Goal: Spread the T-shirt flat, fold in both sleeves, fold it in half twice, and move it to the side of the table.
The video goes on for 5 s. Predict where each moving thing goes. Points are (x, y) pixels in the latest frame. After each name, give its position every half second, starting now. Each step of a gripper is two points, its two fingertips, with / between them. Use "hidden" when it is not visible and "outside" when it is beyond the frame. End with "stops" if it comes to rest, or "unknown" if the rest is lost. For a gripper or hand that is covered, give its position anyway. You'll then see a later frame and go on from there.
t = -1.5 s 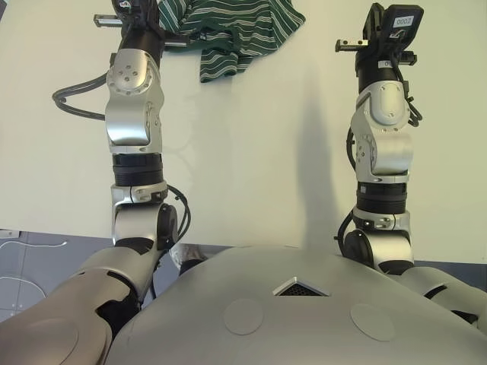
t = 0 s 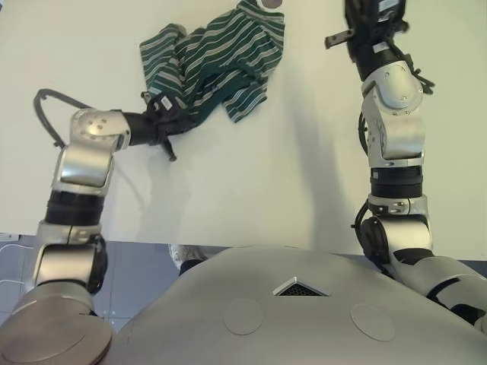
green striped T-shirt: (215, 65) (214, 71) (214, 78) (214, 77) (217, 71) (236, 17) (233, 3) (237, 71) (240, 138) (241, 142) (243, 142)
left gripper: (192, 118)/(194, 122) (182, 98)/(183, 103) (173, 79)/(172, 84) (156, 100)/(165, 115) (166, 85)/(169, 91) outside outside outside (183, 134)/(190, 154) (168, 136)/(169, 141) (181, 108)/(182, 112)
right gripper: (356, 0)/(364, 0) (306, 45)/(312, 43) (257, 89)/(259, 85) (263, 53)/(265, 47) (266, 31)/(269, 26) outside outside outside (321, 170)/(317, 156) (334, 160)/(334, 157) (309, 65)/(309, 61)

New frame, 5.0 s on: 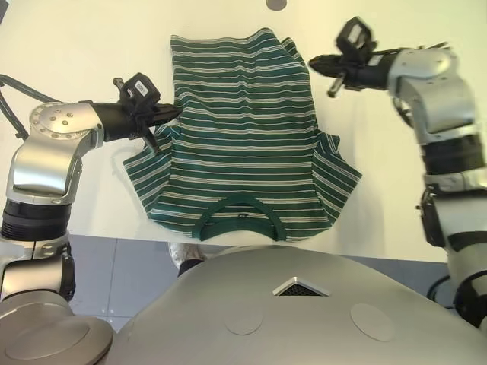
green striped T-shirt: (243, 142) (262, 127) (282, 112) (284, 111) (287, 111) (287, 111) (286, 111) (282, 110) (274, 107) (274, 105) (276, 102)
left gripper: (181, 108)/(182, 112) (174, 116)/(175, 119) (167, 123)/(168, 127) (200, 120)/(203, 128) (233, 117)/(239, 130) (235, 92)/(244, 104) (218, 61)/(232, 69) (210, 66)/(224, 74) (213, 84)/(226, 96) (222, 121)/(226, 136) (229, 136)/(227, 152)
right gripper: (309, 65)/(309, 61) outside outside outside (340, 0)/(361, 0) (360, 70)/(372, 68) (384, 163)/(385, 158) (359, 159)/(359, 154) (307, 169)/(305, 162) (306, 168)/(308, 172) (311, 154)/(316, 165)

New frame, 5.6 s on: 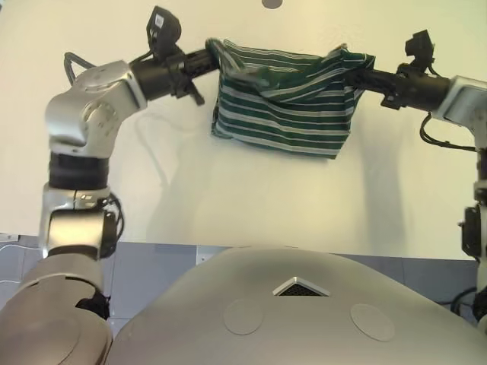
green striped T-shirt: (287, 97) (288, 84) (280, 85) (265, 85) (263, 84) (260, 106) (249, 74) (266, 69) (374, 76) (481, 136) (478, 132)
left gripper: (228, 52)/(229, 59) (244, 47)/(245, 53) (251, 55)/(253, 60) (231, 52)/(233, 57) (240, 129)/(241, 135) (232, 144)/(233, 148) (196, 30)/(200, 34) (159, 7)/(167, 8) (163, 30)/(168, 30) (166, 38)/(170, 38) (175, 22)/(180, 21)
right gripper: (344, 78)/(345, 73) (360, 57)/(362, 52) (337, 70)/(338, 65) (286, 121)/(286, 116) (298, 132)/(298, 129) (308, 137)/(308, 130) (279, 55)/(280, 50) (288, 32)/(290, 27) (377, 99)/(379, 92) (449, 104)/(454, 101) (425, 7)/(431, 6)

